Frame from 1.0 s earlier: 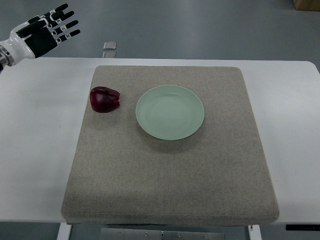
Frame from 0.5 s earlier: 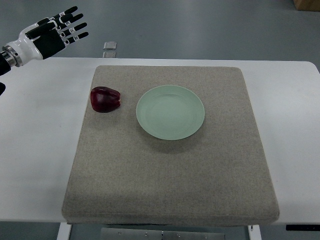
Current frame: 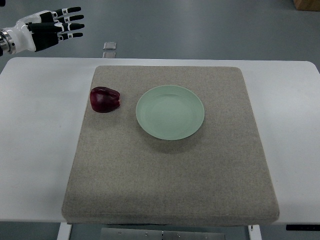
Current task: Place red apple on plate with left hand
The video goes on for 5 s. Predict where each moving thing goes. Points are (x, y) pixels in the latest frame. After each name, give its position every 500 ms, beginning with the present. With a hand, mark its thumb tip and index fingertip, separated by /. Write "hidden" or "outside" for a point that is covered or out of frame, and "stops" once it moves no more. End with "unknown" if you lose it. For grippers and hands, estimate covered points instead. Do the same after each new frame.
dark red apple: (105, 100) (105, 100) (105, 100) (105, 100) (104, 99) (121, 100) (147, 103) (161, 104) stops
black and white robot hand: (83, 26)/(80, 8) (101, 72)/(113, 38) (99, 105)/(117, 73) (99, 112)/(118, 83) (101, 112)/(118, 89) (117, 114)/(136, 90) (140, 117)/(164, 87) (148, 89)/(166, 61) (138, 24)/(136, 7) (109, 19)/(124, 0) (95, 22)/(113, 3)

